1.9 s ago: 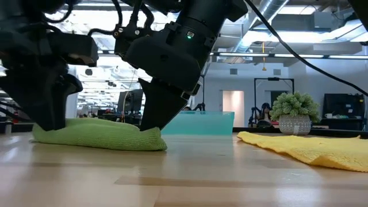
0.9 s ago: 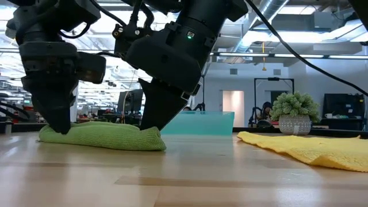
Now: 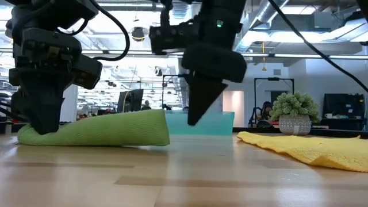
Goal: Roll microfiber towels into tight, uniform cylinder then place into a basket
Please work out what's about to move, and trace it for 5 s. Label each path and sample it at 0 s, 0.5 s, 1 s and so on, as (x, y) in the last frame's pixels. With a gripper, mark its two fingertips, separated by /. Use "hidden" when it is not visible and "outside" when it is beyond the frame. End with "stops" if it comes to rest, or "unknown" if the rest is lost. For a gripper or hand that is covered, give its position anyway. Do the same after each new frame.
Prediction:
robot's left gripper: (36, 149)/(39, 143) (37, 149)/(39, 143) (37, 149)/(39, 143) (37, 149)/(38, 143) (38, 148)/(41, 143) (38, 148)/(41, 142) (39, 148)/(41, 142) (39, 148)/(41, 142) (36, 148)/(39, 142) (48, 138)/(44, 131) (47, 137)/(36, 132)
robot's right gripper: (193, 125)/(192, 122) (216, 69)/(216, 67) (191, 94)/(192, 93) (218, 94)/(218, 95) (199, 53)/(199, 60) (171, 7)/(166, 18) (133, 73)/(134, 67) (132, 120)/(135, 109) (144, 132)/(143, 121) (156, 140)/(154, 132) (160, 138)/(159, 137)

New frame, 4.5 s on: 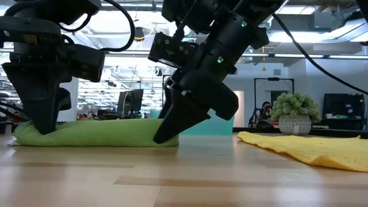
green microfiber towel: (97, 133) (98, 132) (100, 132) (101, 131) (102, 131) (103, 132) (103, 131) (103, 131) (103, 131) (107, 131) (118, 131)
robot's left gripper: (48, 138)/(44, 131) (47, 137)/(36, 132) (49, 109)/(33, 107) (43, 127)/(19, 137) (55, 102)/(35, 114) (53, 122)/(36, 134) (55, 88)/(40, 98) (61, 106)/(42, 115) (66, 112)/(41, 127) (63, 136)/(51, 147) (72, 136)/(71, 138)
robot's right gripper: (156, 140)/(154, 132) (160, 138)/(159, 137) (160, 139)/(160, 138) (160, 140)/(160, 139) (161, 140)/(161, 139) (161, 140)/(161, 139) (161, 141)/(161, 140) (161, 141)/(161, 140) (161, 141)/(161, 140) (161, 141)/(161, 140) (164, 140)/(164, 139)

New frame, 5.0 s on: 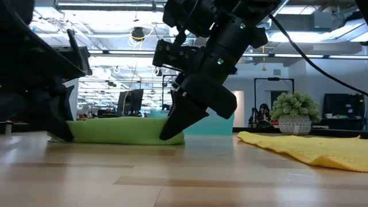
green microfiber towel: (118, 131) (144, 118) (163, 98) (176, 95) (182, 95) (185, 99) (189, 105) (190, 113) (192, 120) (194, 123) (194, 124)
robot's left gripper: (72, 136)/(71, 138) (104, 119)/(104, 120) (136, 89)/(136, 89) (156, 91)/(156, 91) (164, 90)/(164, 90) (165, 104)/(165, 104) (170, 98)/(170, 98) (171, 103)/(171, 103) (170, 115)/(170, 116) stops
robot's right gripper: (164, 140)/(164, 139) (184, 116)/(184, 115) (193, 102)/(193, 101) (200, 94)/(200, 93) (203, 94)/(203, 94) (207, 102)/(207, 102) (209, 107)/(209, 107) (212, 111)/(212, 110) (214, 117)/(213, 116) (214, 118)/(214, 117) (215, 120)/(214, 115)

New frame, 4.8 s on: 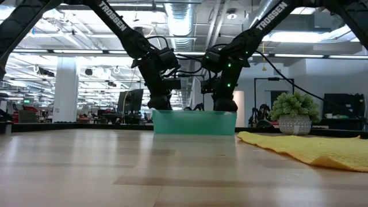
yellow microfiber towel: (319, 149) (319, 149) (319, 149) (319, 149) (319, 149) (319, 149) (319, 149) (315, 149) (299, 149) (288, 149) (161, 145)
robot's left gripper: (170, 115)/(169, 117) (170, 113)/(169, 118) (175, 101)/(173, 104) (172, 86)/(168, 83) (191, 77)/(190, 74) (233, 88)/(234, 90) (267, 119)/(271, 125) (248, 151)/(251, 161) (208, 155)/(208, 164) (196, 154)/(197, 165) (116, 134)/(107, 145)
robot's right gripper: (215, 119)/(214, 116) (216, 120)/(214, 113) (229, 99)/(229, 95) (253, 99)/(251, 98) (262, 96)/(262, 95) (260, 81)/(260, 81) (264, 81)/(264, 80) (260, 83)/(261, 82) (263, 81)/(264, 81) (270, 78)/(270, 78) (274, 75)/(274, 76)

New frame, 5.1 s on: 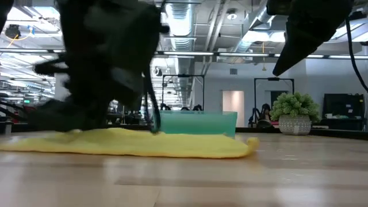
yellow microfiber towel: (129, 144) (133, 144) (133, 144) (133, 144) (133, 144) (133, 144) (133, 144) (141, 144) (147, 145) (149, 145) (145, 146)
robot's left gripper: (101, 127)/(93, 136) (108, 120)/(106, 123) (92, 116)/(89, 118) (51, 73)/(47, 75) (19, 62)/(13, 63) (29, 67)/(7, 73) (32, 111)/outside (47, 139)/(20, 155) (38, 146)/(8, 163) (21, 156)/(19, 157) outside
robot's right gripper: (275, 74)/(275, 75) (267, 74)/(268, 75) (248, 66)/(248, 70) (239, 58)/(236, 62) (249, 8)/(242, 16) outside/(252, 16) (259, 109)/(233, 105) (258, 136)/(235, 128) (270, 171)/(251, 158) (258, 165)/(258, 164) (263, 155)/(262, 155)

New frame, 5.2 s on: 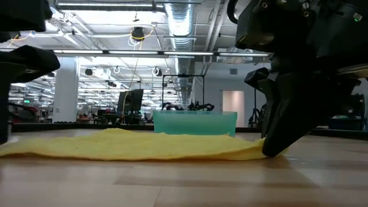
yellow microfiber towel: (143, 146) (143, 146) (149, 137) (160, 123) (171, 108) (176, 115) (178, 128) (178, 131) (177, 133) (176, 136) (175, 139)
robot's left gripper: (1, 143)/outside (34, 135)/outside (27, 155)/(6, 163) outside (47, 58)/(47, 58) (99, 84)/(99, 84) (117, 111)/(117, 111) (120, 113)/(120, 113) (127, 107)/(124, 113) (122, 111)/(117, 119) (154, 110)/(150, 116)
robot's right gripper: (265, 155)/(263, 154) (262, 152)/(260, 151) (262, 151)/(260, 150) (289, 117)/(289, 117) (301, 36)/(299, 36) (264, 83)/(263, 83) (262, 117)/(262, 117) (257, 119)/(258, 118) (254, 123)/(256, 117) (276, 111)/(276, 103) (280, 82)/(280, 76)

